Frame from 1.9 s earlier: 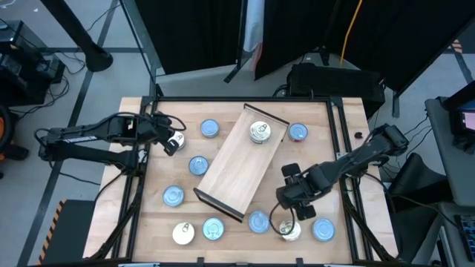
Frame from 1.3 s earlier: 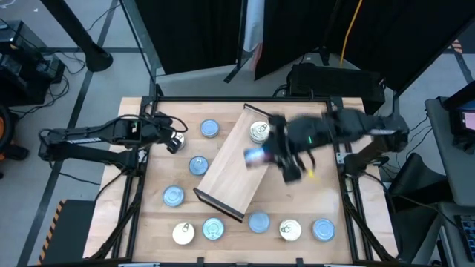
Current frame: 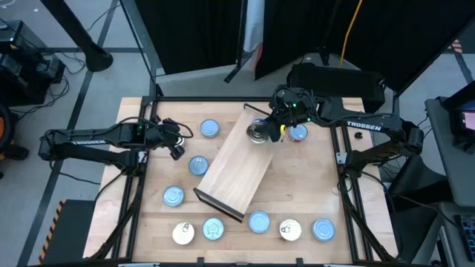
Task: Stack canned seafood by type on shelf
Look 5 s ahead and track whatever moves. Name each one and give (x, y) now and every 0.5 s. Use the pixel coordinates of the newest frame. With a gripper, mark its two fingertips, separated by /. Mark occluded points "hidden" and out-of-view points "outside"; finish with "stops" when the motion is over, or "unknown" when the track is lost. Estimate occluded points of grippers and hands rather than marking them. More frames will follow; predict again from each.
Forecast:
robot's left gripper: (180, 134)/(181, 135) (180, 135)/(181, 136) (180, 135)/(181, 136) (181, 135)/(182, 136) (173, 151)/(173, 151) (170, 151)/(170, 151) (173, 147)/(173, 147) (172, 147)/(172, 147) (170, 147)/(170, 147) (172, 153)/(172, 153) (174, 141)/(175, 142)
robot's right gripper: (254, 129)/(257, 125) (253, 127)/(259, 120) (253, 126)/(260, 117) (253, 121)/(260, 110) (275, 145)/(283, 127) (267, 157)/(275, 137) (270, 161)/(276, 140) stops

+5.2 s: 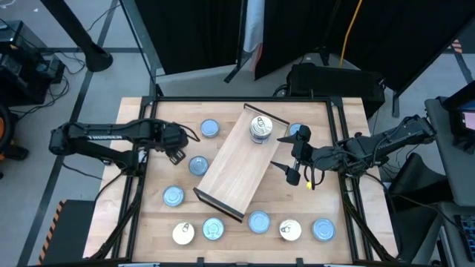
silver pull-tab can: hidden (176, 141) (176, 139) hidden hidden (198, 111) (236, 92) (252, 104) (260, 124) (259, 122) (259, 119)
robot's left gripper: (170, 140)/(175, 147) (164, 134)/(174, 149) (167, 130)/(175, 145) (172, 135)/(176, 144) (171, 131)/(175, 139) (186, 91)/(188, 101) (227, 72)/(225, 79) (257, 100)/(258, 104) (256, 116)/(258, 119) (254, 114)/(257, 118) (254, 111)/(257, 114)
robot's right gripper: (271, 161)/(277, 140) (270, 167)/(275, 146) (270, 167)/(275, 146) (270, 167)/(275, 146) (272, 171)/(275, 149) (272, 174)/(275, 153) (276, 190)/(277, 167) (286, 196)/(286, 174) stops

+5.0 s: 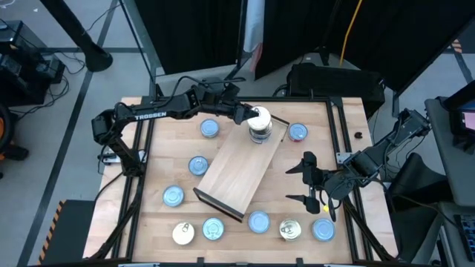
robot's left gripper: (254, 111)/(257, 114) (255, 110)/(259, 114) (259, 109)/(262, 113) (259, 110)/(264, 114) (259, 109)/(264, 115) (237, 98)/(239, 109) (214, 134)/(214, 143) (206, 145)/(207, 146) stops
robot's right gripper: (286, 196)/(286, 174) (286, 196)/(286, 174) (286, 196)/(286, 174) (286, 196)/(286, 174) (286, 196)/(286, 174) (286, 186)/(290, 165) (286, 174)/(292, 154) (295, 161)/(303, 142) (296, 145)/(302, 135) (304, 136)/(304, 136) (303, 133)/(303, 133)

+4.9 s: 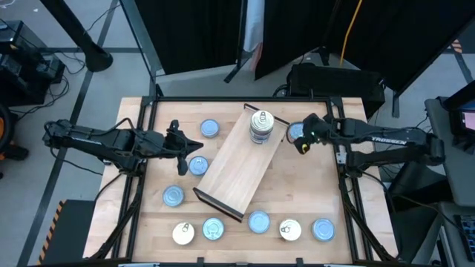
robot's right gripper: (303, 132)/(303, 132) (302, 139)/(302, 139) (306, 141)/(306, 141) (306, 143)/(306, 143) (304, 136)/(304, 136) (304, 137)/(304, 137) (307, 142)/(307, 142) (308, 147)/(308, 147) (302, 140)/(304, 134) (303, 148)/(302, 132) (303, 143)/(303, 127)

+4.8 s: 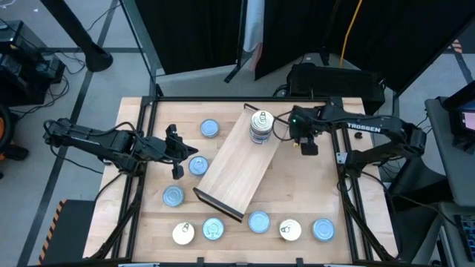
blue-lidded can with red label: hidden hidden hidden hidden (310, 147) (294, 159) (263, 165) (250, 163) (249, 159) stops
robot's left gripper: (198, 150)/(198, 151) (198, 150)/(198, 151) (198, 150)/(198, 151) (198, 150)/(198, 151) (198, 150)/(198, 150) (197, 143)/(198, 144) (199, 142)/(199, 143) (201, 141)/(201, 142) (202, 143)/(202, 144) (202, 145)/(202, 146) (203, 148)/(203, 149)
robot's right gripper: (302, 144)/(301, 128) (303, 142)/(303, 128) (305, 141)/(304, 131) (308, 140)/(309, 135) (314, 150)/(317, 145) (298, 158)/(300, 155) (265, 170)/(266, 166) (253, 166)/(257, 163) (252, 162)/(256, 160) (251, 159)/(259, 157) (254, 158)/(265, 151)

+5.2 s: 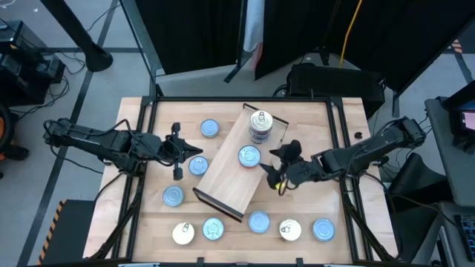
robot's left gripper: (203, 150)/(203, 151) (212, 136)/(212, 136) (222, 131)/(222, 131) (222, 126)/(222, 126) (222, 124)/(222, 124) (222, 136)/(222, 137) (222, 137)/(222, 138) (219, 139)/(219, 140) (201, 181)/(200, 181) (187, 231)/(187, 232) (196, 236)/(195, 237)
robot's right gripper: (259, 164)/(269, 152) (266, 155)/(273, 145) (267, 152)/(268, 151) (262, 146)/(262, 146) (261, 140)/(261, 140) (259, 157)/(259, 157) (249, 172)/(249, 172) (250, 165)/(250, 165) (253, 176)/(253, 176) (265, 187)/(265, 187) (266, 187)/(266, 187)

